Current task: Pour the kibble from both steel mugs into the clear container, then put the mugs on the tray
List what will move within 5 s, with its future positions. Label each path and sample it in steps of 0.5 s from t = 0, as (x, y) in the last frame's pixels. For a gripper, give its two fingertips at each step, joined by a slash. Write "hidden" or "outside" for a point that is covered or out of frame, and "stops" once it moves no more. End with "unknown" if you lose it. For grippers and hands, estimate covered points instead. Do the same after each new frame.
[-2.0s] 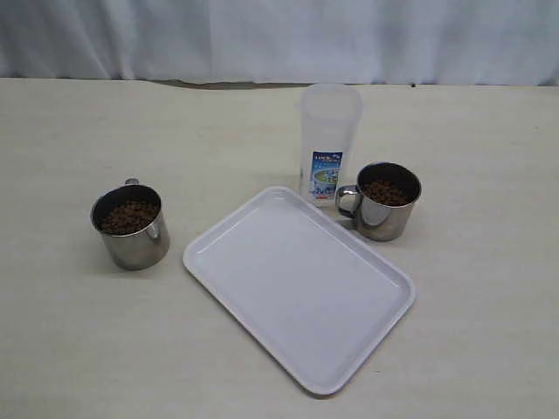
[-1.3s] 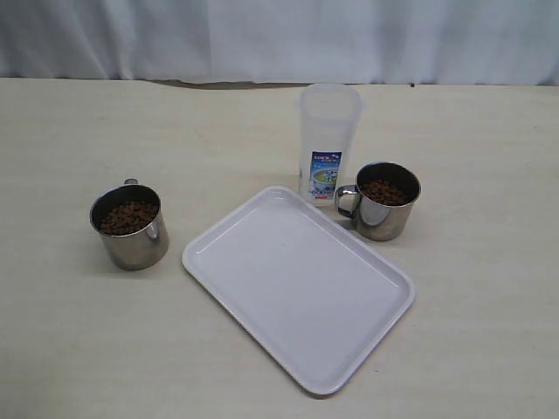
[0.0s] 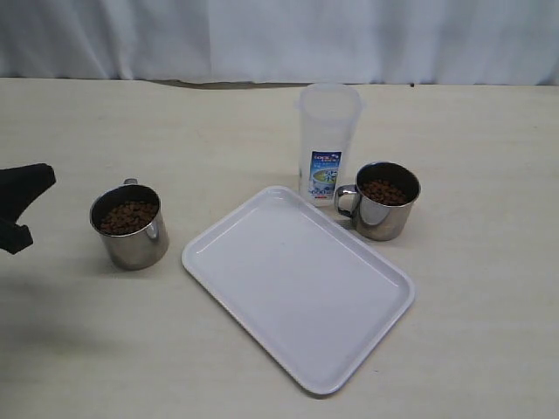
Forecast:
steel mug: (130, 226) (130, 226) (130, 226) (130, 226) (130, 226) (132, 227) (137, 228) (139, 227) (142, 217) stops
robot's left gripper: (49, 170)/(49, 170) (43, 177)/(43, 177) (75, 226)/(75, 226) (77, 221)/(83, 232) (81, 211)/(96, 239) (101, 226)/(111, 254) (105, 227)/(115, 253) (120, 222)/(130, 253) (119, 202)/(136, 237) (136, 199)/(154, 233) (145, 197)/(164, 231)

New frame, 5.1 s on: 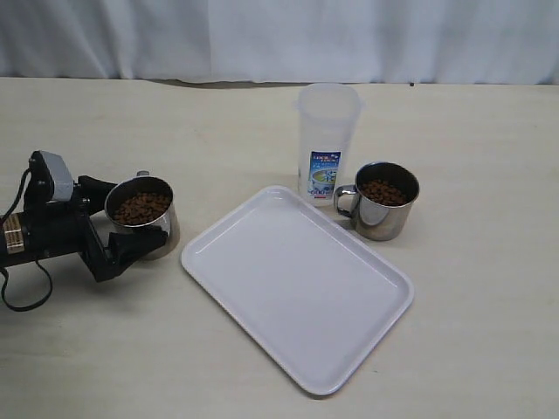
steel mug: (142, 217) (142, 217) (143, 216) (144, 215) (146, 209) (142, 207) (144, 216) (148, 224) (148, 224) (150, 215) (160, 155)
robot's left gripper: (144, 197)/(164, 231) (144, 199)/(164, 232) (151, 195)/(173, 227) (153, 198)/(173, 235) (147, 198)/(169, 233) (145, 193)/(167, 228) (162, 216)/(174, 258) (162, 217)/(174, 259) (161, 216)/(173, 253) (159, 212)/(172, 246) (140, 166)/(159, 197)

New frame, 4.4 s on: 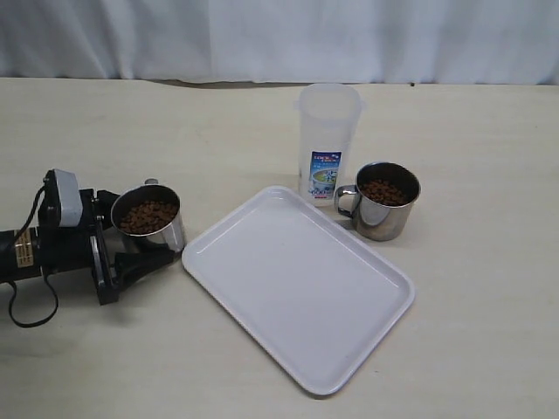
steel mug: (148, 223) (159, 163) (169, 103) (179, 44) (223, 35) (253, 27) (257, 25) (275, 32) (274, 39) (272, 40) (288, 43)
robot's left gripper: (161, 214)/(172, 249) (143, 175)/(161, 207) (122, 103)/(146, 131) (182, 37)/(208, 72) (225, 3)/(251, 45) (246, 12)/(270, 54) (237, 8)/(264, 49) (270, 10)/(294, 57) (271, 9)/(290, 60) (265, 25)/(280, 76) (276, 17)/(287, 71)

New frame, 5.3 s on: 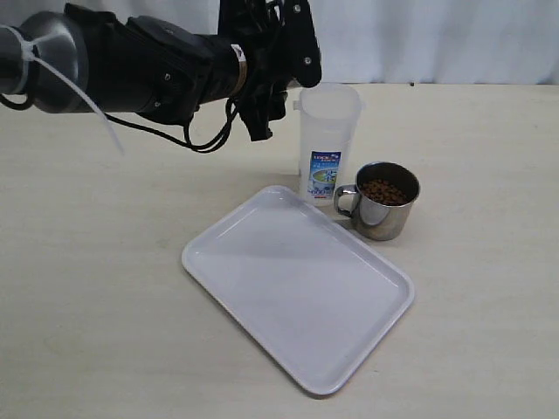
steel mug: (281, 47) (294, 45) (297, 44) (298, 46) (300, 50) (300, 52) (305, 56) (310, 59) (313, 60) (319, 59) (319, 60)
robot's left gripper: (275, 32)/(284, 84) (291, 18)/(297, 73) (287, 14)/(292, 69) (290, 29)/(292, 82) (293, 21)/(292, 75) (294, 21)/(290, 75) (306, 24)/(300, 77) (304, 21)/(293, 74) (305, 20)/(292, 72) (310, 18)/(295, 69) (312, 19)/(292, 68)

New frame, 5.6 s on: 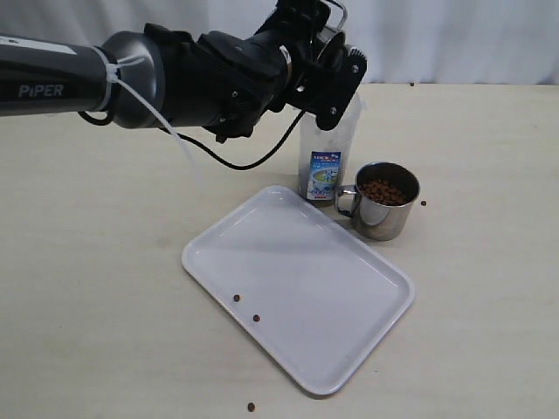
steel mug: (320, 60) (320, 62) (321, 63) (323, 62) (324, 60) (326, 58) (328, 56) (299, 37) (262, 13) (196, 31) (104, 109)
robot's left gripper: (313, 20)/(291, 67) (318, 23)/(293, 68) (326, 27)/(296, 68) (328, 29)/(294, 67) (342, 16)/(306, 55) (350, 25)/(306, 50) (355, 32)/(306, 46) (359, 14)/(311, 36) outside/(310, 30) outside/(197, 33) (84, 105)/(131, 130)

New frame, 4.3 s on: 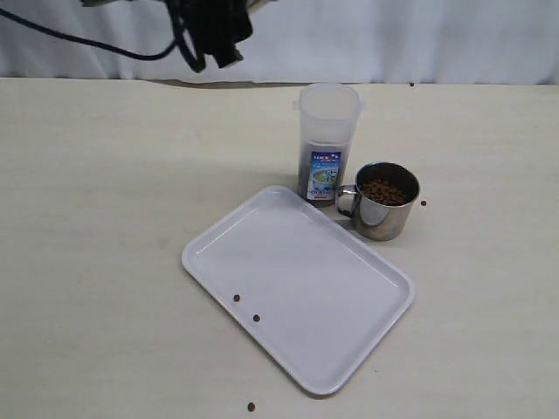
steel mug: (232, 0) (141, 78) (105, 145) (144, 189) (146, 201) (151, 206) (148, 204) (145, 202) stops
robot's left gripper: outside/(244, 13) (103, 55)/(150, 86) (112, 144)/(150, 166) (145, 183)/(175, 205) (146, 192)/(176, 217) (145, 200)/(173, 233) (147, 190)/(174, 226) (104, 143)/(139, 176) (70, 85)/(101, 97) (30, 62)/(32, 61) (21, 79)/(21, 79)

